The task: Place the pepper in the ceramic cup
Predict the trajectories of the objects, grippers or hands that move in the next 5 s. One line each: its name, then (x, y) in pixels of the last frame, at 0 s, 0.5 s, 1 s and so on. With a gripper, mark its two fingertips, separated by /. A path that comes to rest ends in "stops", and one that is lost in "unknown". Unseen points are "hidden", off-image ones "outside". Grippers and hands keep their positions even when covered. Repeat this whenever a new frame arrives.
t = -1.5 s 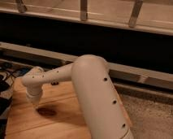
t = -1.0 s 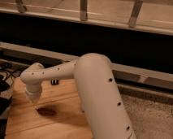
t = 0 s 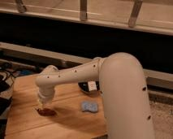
dark red pepper: (46, 112) (47, 112) (47, 111) (48, 111) (48, 110) (49, 110) (49, 110) (50, 109) (50, 108) (50, 106) (50, 105)
robot's right gripper: (36, 113)/(52, 100) (31, 115)/(47, 102) (33, 118)/(48, 105) (36, 119)/(51, 107) (42, 115)/(48, 110) (44, 113)/(47, 110) (44, 111)/(47, 109) (44, 109)/(47, 107) (44, 107)/(47, 105) (45, 105)/(48, 103) (46, 103)/(49, 101)

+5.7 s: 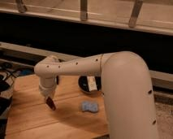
dark red pepper: (50, 103) (50, 100) (50, 97) (49, 94) (57, 92) (64, 90) (69, 88) (70, 86) (72, 83) (73, 81) (74, 79)
robot's right gripper: (46, 102)/(49, 100) (48, 98)/(51, 96) (48, 97)/(51, 95) (45, 92)/(49, 91) (48, 90)/(52, 88) (60, 85)/(64, 84) (64, 86)/(67, 85) (60, 80)/(64, 79) (61, 80)/(65, 80) (75, 75)/(79, 75) (83, 76)/(86, 76)

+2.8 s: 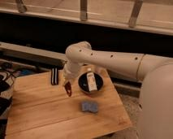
dark red pepper: (68, 89) (70, 86) (71, 84) (72, 82) (74, 80) (75, 78) (77, 75) (78, 73) (80, 71) (81, 69) (82, 67)
robot's right gripper: (65, 85)/(68, 84) (60, 82)/(63, 81) (59, 82)/(63, 81) (69, 76)/(72, 76) (83, 75)/(86, 76) (79, 73)/(83, 74) (78, 72)/(82, 73) (78, 71)/(81, 71) (84, 66)/(87, 67) (81, 65)/(84, 66) (81, 65)/(84, 65)

